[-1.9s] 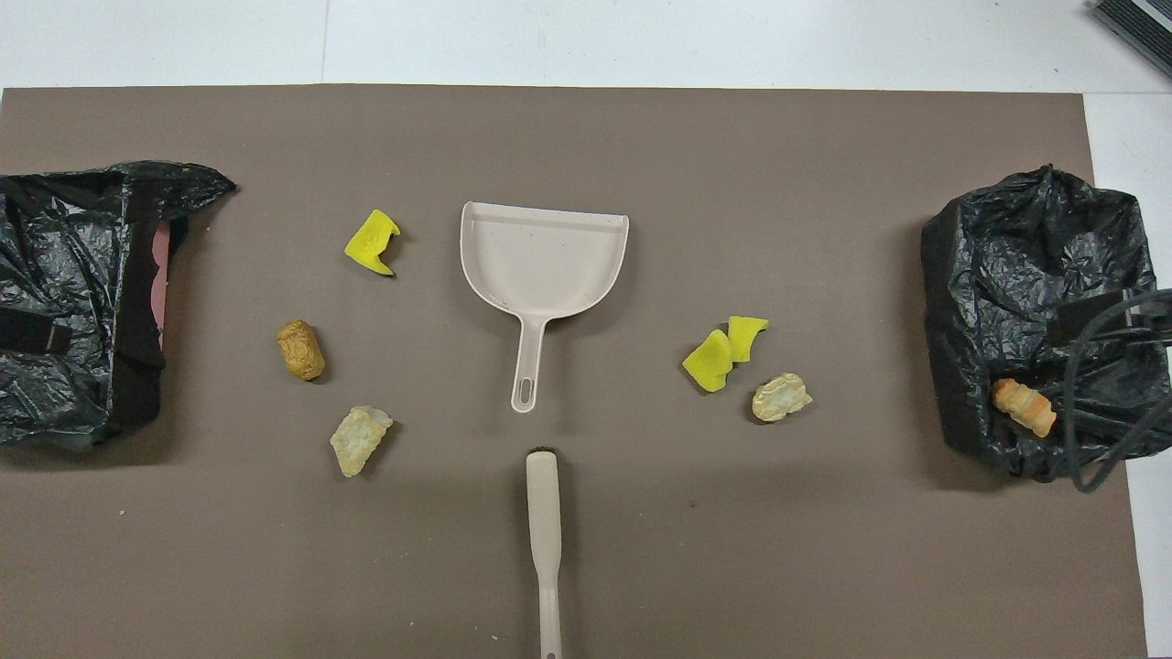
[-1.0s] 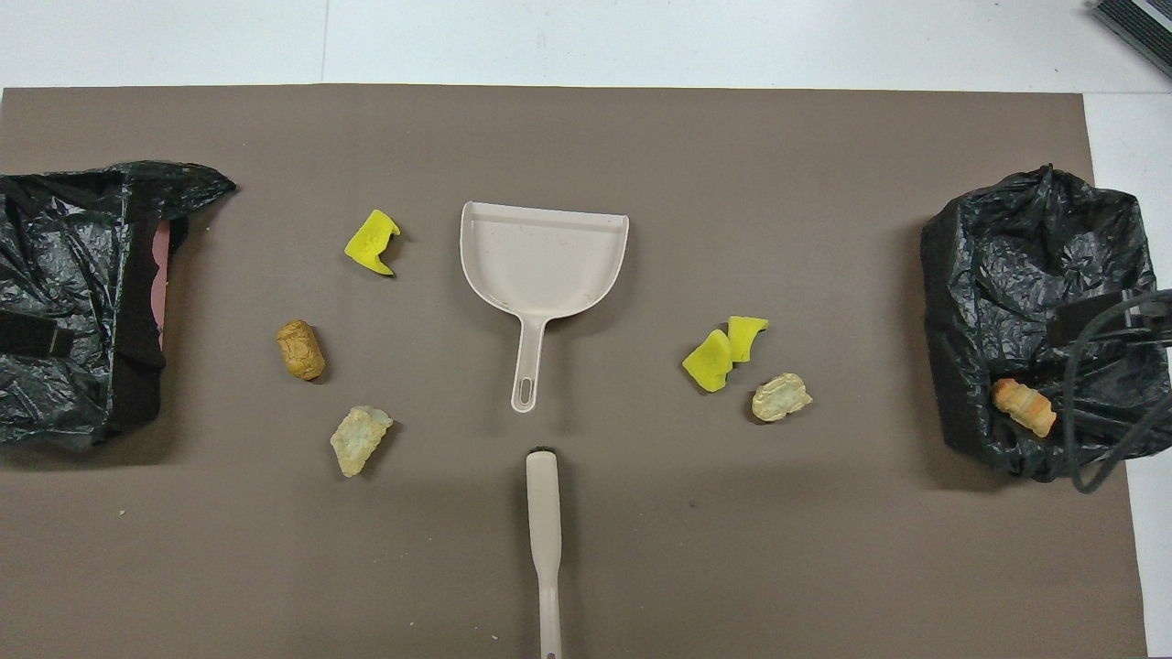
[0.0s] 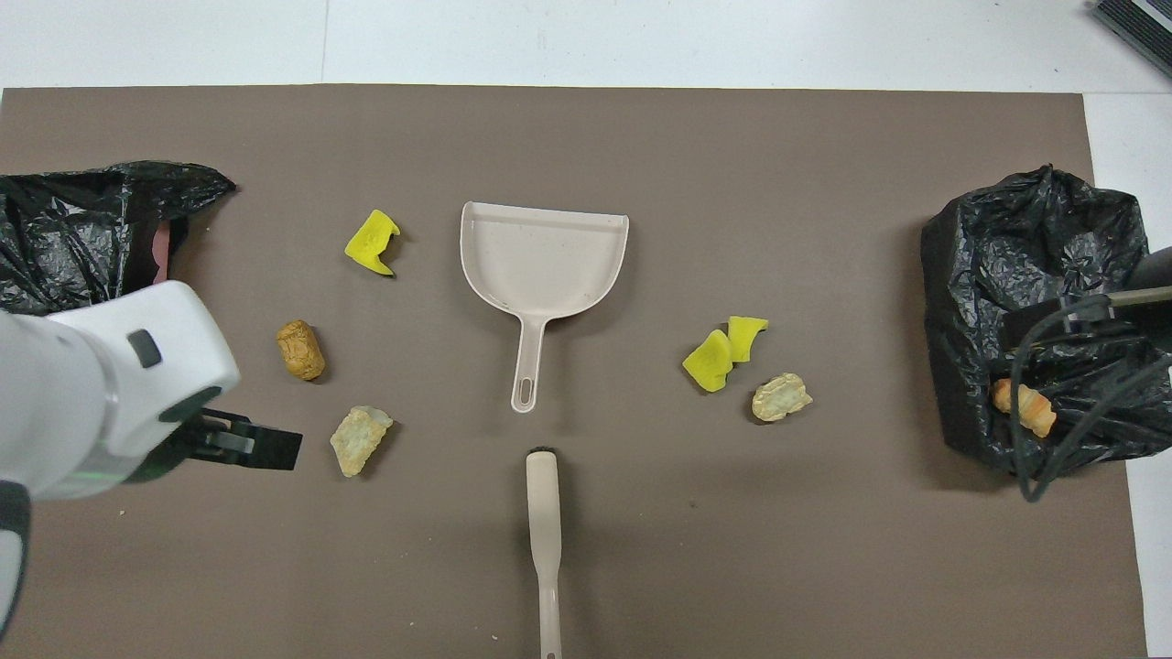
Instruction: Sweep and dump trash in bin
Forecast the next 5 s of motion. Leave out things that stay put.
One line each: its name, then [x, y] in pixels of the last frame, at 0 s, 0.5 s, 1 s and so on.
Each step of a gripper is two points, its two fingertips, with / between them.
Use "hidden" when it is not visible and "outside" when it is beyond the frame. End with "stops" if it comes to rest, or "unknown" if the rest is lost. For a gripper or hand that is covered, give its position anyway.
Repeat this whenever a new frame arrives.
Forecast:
beige dustpan: [542, 284] [542, 284] [542, 284] [542, 284] [542, 284] [556, 284] [587, 265] [611, 256] [609, 286] [620, 338] [620, 356]
beige hand brush: [544, 555] [544, 555] [544, 555] [544, 555] [544, 555] [544, 555] [551, 557] [529, 526] [434, 428] [321, 313] [251, 230]
robot's left gripper: [278, 442]/[174, 420] [435, 533]/[344, 510] [513, 581]/[432, 560] [578, 607]/[506, 587] [595, 606]/[526, 586] [589, 610]/[521, 590] [565, 618]/[521, 605] [543, 601]/[524, 597] [432, 478]/[411, 475] [304, 362]/[283, 355] [220, 266]/[201, 255]
robot's right gripper: [1110, 331]/[1007, 338] [928, 298]/[838, 306] [749, 311]/[670, 309] [633, 340]/[562, 331] [581, 349]/[520, 339] [557, 356]/[532, 352] [582, 326]/[558, 322] [666, 296]/[641, 302] [679, 313]/[661, 330] [706, 332]/[699, 356] [702, 340]/[700, 364]

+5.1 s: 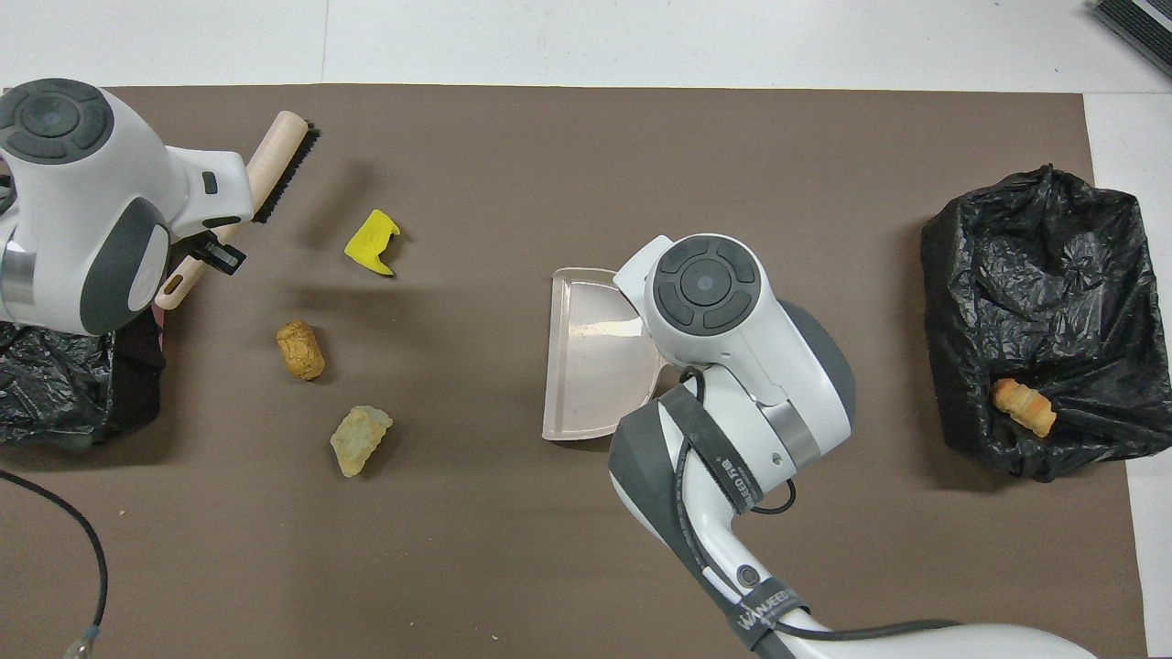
beige dustpan: [619, 357] [617, 359] [613, 362] [613, 362] [613, 362] [613, 362] [613, 362] [613, 362] [612, 364] [586, 372] [580, 374]
beige hand brush: [236, 210] [256, 227] [340, 302] [424, 358] [477, 375] [371, 395] [282, 408] [267, 418] [373, 413] [412, 425] [374, 482]
notched yellow sponge piece: [372, 242] [372, 242] [409, 271] [500, 318] [566, 353] [588, 364] [588, 364] [588, 364] [586, 366] [562, 373] [557, 373]
brown nugget: [300, 350] [300, 350] [300, 350] [300, 350] [300, 350] hidden [300, 350] [300, 350] [395, 340] [467, 331] [486, 326]
robot's left gripper: [212, 254]/[194, 243] [231, 271]/[215, 259] [298, 347]/[284, 335] [426, 417]/[409, 408] [503, 440]/[484, 433] [358, 451]/[335, 449] [257, 462]/[233, 468] [284, 462]/[263, 469] [395, 448]/[376, 454] [443, 457]/[423, 463] [402, 523]/[381, 534]
robot's right gripper: [698, 338]/[697, 362] [699, 338]/[700, 363] [695, 341]/[697, 365] [695, 340]/[697, 364] [696, 340]/[697, 364] [696, 340]/[697, 364] [696, 341]/[697, 365] [696, 341]/[697, 365] [695, 342]/[696, 366] [669, 351]/[670, 375] [666, 353]/[667, 376]

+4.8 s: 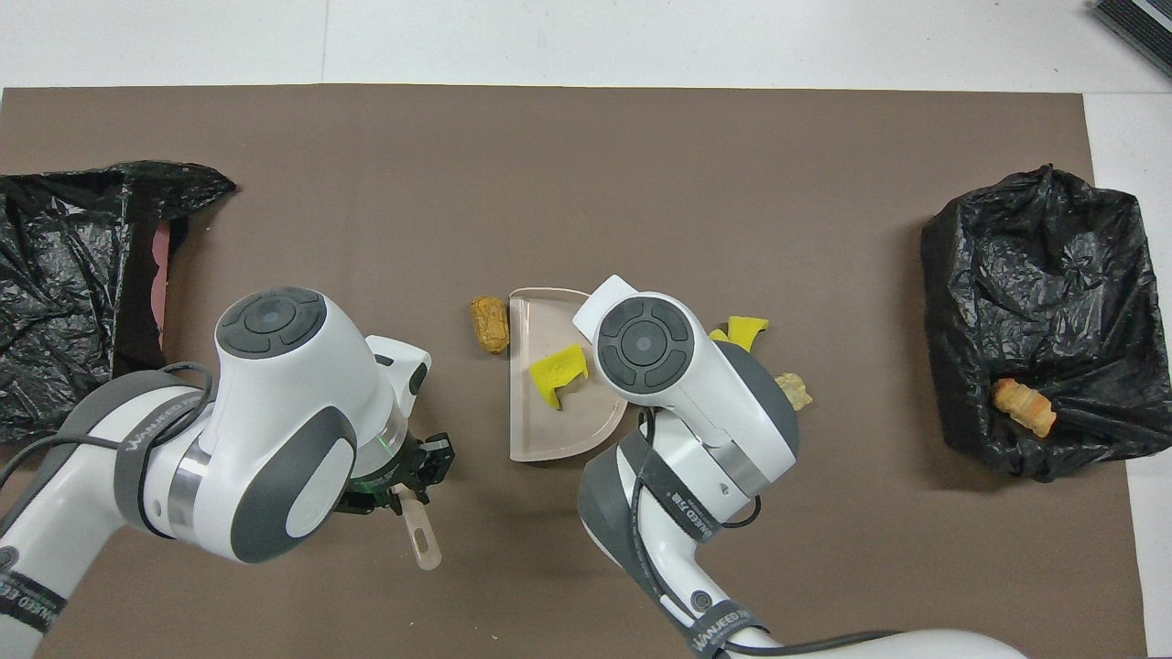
beige dustpan: [580, 373] [580, 375] [573, 378] [570, 379] [569, 379] [569, 379] [571, 376] [586, 350] [649, 311] [775, 261] [942, 247]
beige hand brush: [390, 454] [356, 515] [366, 488] [404, 411] [446, 388] [510, 389] [495, 376] [445, 384] [409, 412] [435, 461] [494, 536]
notched yellow sponge piece: [557, 373] [557, 373] [549, 378] [546, 379] [546, 379] [562, 379] [577, 379] [604, 352] [670, 316] [794, 273] [956, 263]
brown nugget: [489, 324] [482, 328] [485, 326] [482, 326] [482, 326] [534, 323] [544, 321] [564, 295] [631, 254] [756, 203] [917, 189]
pale bread chunk with striped crust: hidden [372, 436] [389, 426] [424, 387] [472, 385] hidden [535, 372] [552, 344] [614, 303] [736, 255] [897, 245]
robot's left gripper: [420, 493]/[399, 502] [395, 541]/[376, 554] [406, 512]/[391, 527] [447, 425]/[433, 439] [472, 419]/[455, 427] [525, 439]/[505, 440] [527, 412]/[507, 415] [452, 423]/[431, 427] [417, 454]/[396, 456] [452, 510]/[430, 511] [502, 599]/[480, 600]
robot's right gripper: [666, 353]/[667, 376] [666, 354]/[667, 377] [662, 359]/[663, 383] [657, 361]/[658, 384] [656, 360]/[656, 384] [655, 362]/[656, 385] [655, 361]/[655, 384] [673, 341]/[671, 364] [757, 304]/[754, 329] [887, 257]/[882, 283] [1061, 250]/[1057, 276]

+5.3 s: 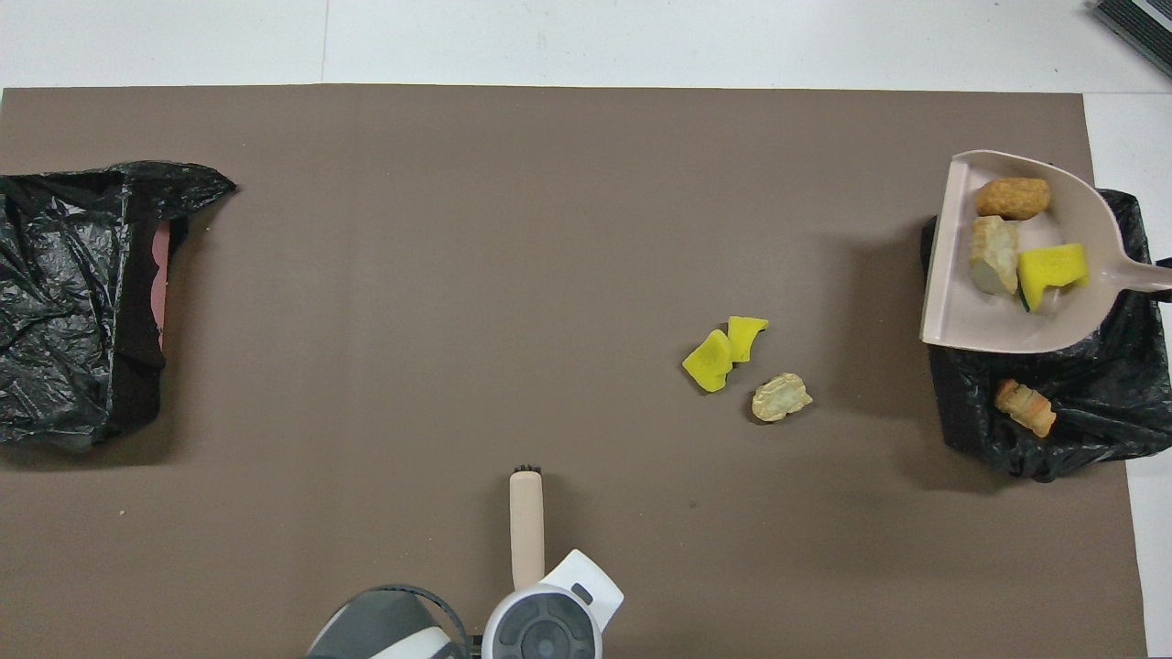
beige dustpan: [1042, 256] [1123, 292] [1151, 307] [1151, 313] [1156, 317] [1163, 309] [1162, 303] [1104, 295] [1010, 286] [866, 280] [710, 288]
beige hand brush: [527, 584] [536, 597] [539, 600] stops
notched yellow sponge piece: [1051, 273] [1140, 305] [1158, 321] [1141, 323] [1126, 322] [1147, 313] [1092, 307] hidden hidden hidden [1084, 318]
brown nugget: [1011, 198] [1100, 234] [1117, 249] [1087, 251] [1025, 242] [1025, 242] [1025, 242] hidden hidden [1025, 242] [1025, 242]
pale bread chunk with striped crust: [993, 254] [1078, 291] [1092, 301] [1065, 308] [996, 308] [996, 308] [996, 308] hidden hidden [996, 308] [996, 308]
robot's left gripper: [540, 644]/[519, 646] outside outside outside [512, 518]/[435, 516] [368, 373]/[283, 359] [237, 278]/[135, 261] [123, 290]/[11, 267] [87, 313]/outside [78, 314]/outside [78, 314]/outside
robot's right gripper: [1170, 268]/[1167, 295] outside outside outside outside outside outside outside [1153, 316]/[1140, 343] [963, 346]/[939, 364] [750, 366]/[723, 371]

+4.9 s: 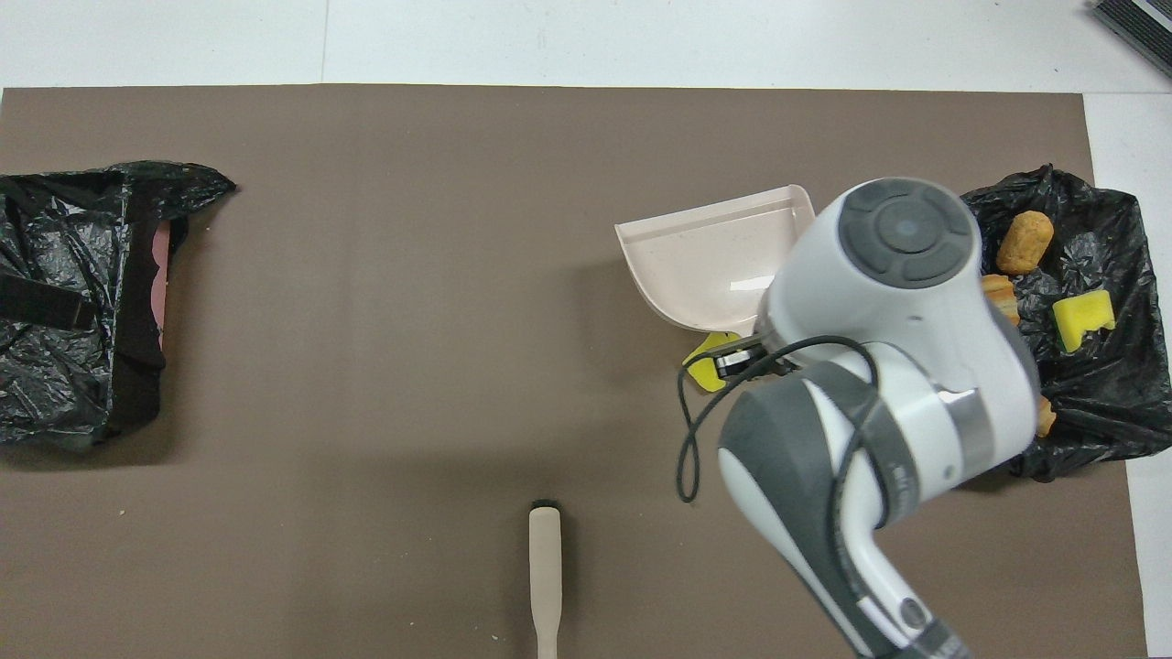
beige dustpan: [729, 286] [613, 302] [590, 306] stops
beige hand brush: [546, 606] [546, 606] [546, 606] [546, 606] [546, 606] [546, 606] [546, 606] [548, 606] [573, 600] [660, 561] [764, 481]
robot's left gripper: [78, 314]/outside [78, 314]/outside [78, 314]/outside [78, 314]/outside [78, 314]/outside [78, 314]/outside [173, 315]/[64, 287] [444, 325]/[357, 308] [567, 343]/[495, 335] [601, 372]/[532, 364] [604, 393]/[545, 383]
robot's right gripper: [781, 363]/[754, 370] [626, 384]/[600, 384] [604, 364]/[560, 360] [593, 405]/[518, 403] [571, 535]/[495, 529] [582, 636]/[508, 630] outside outside outside [654, 641]/[632, 637] [786, 539]/[764, 537]

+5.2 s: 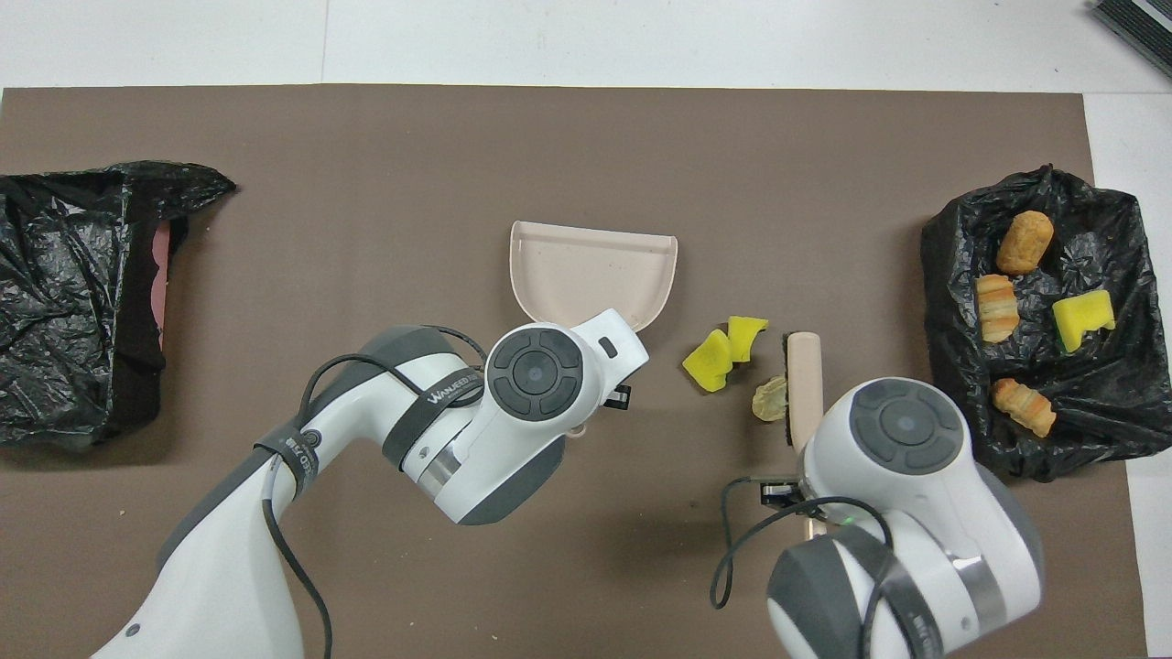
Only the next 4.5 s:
beige dustpan: [590, 306] [555, 297] [521, 296] [515, 327] [529, 369] [524, 374] [519, 376] [509, 378] [491, 377] [423, 348]
beige hand brush: [808, 449] [829, 427] [833, 420] [805, 423] [778, 424] [699, 426] [620, 432] [612, 442] [622, 472] [594, 516]
yellow sponge piece: [707, 361] [707, 361] [707, 361] [707, 360] [701, 354] [629, 350] [542, 355] [515, 362] [499, 362] [432, 333]
small yellow sponge piece: [745, 337] [745, 337] [745, 337] [745, 336] [733, 333] [659, 334] [574, 342] [547, 349] [534, 349] [469, 319]
pale oval bread chunk: [782, 397] [782, 397] [779, 397] [757, 395] [730, 389] [652, 389] [571, 396] [545, 400] [528, 401] [463, 375]
robot's left gripper: [589, 389]/[555, 382] [545, 369]/[524, 359] [449, 362]/[434, 343] [419, 361]/[415, 338] [424, 392]/[422, 368] [421, 396]/[418, 373] [416, 398]/[414, 375] [402, 393]/[401, 370] [380, 384]/[381, 361] [251, 339]/[251, 314]
robot's right gripper: [823, 502]/[801, 501] [870, 470]/[850, 472] [856, 470]/[837, 473] [822, 476]/[803, 478] [789, 479]/[769, 479] [710, 476]/[691, 478] [618, 496]/[599, 499] [659, 482]/[639, 485] [637, 541]/[616, 543] [589, 611]/[569, 612]

